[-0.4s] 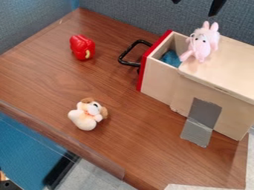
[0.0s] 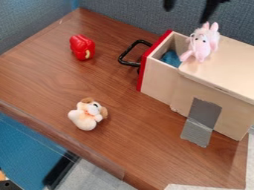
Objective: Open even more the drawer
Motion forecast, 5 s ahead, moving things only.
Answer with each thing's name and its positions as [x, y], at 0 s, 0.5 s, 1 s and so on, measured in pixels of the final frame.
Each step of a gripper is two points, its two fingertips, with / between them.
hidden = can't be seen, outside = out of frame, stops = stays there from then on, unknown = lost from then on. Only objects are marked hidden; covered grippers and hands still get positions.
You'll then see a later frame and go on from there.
wooden drawer with red front and black handle: [167, 68] [167, 68] [167, 68] [167, 68] [167, 68] [166, 67] [164, 67] [161, 66] [157, 64] [155, 63] [154, 63]
black robot gripper: [167, 10]/[203, 23] [141, 23]/[172, 35] [115, 35]/[141, 47] [107, 47]/[131, 57] [107, 61]/[126, 69] [112, 64]/[122, 68] [112, 64]/[120, 67] [108, 62]/[116, 64] [104, 59]/[112, 62] [101, 53]/[115, 59] [99, 45]/[121, 55]

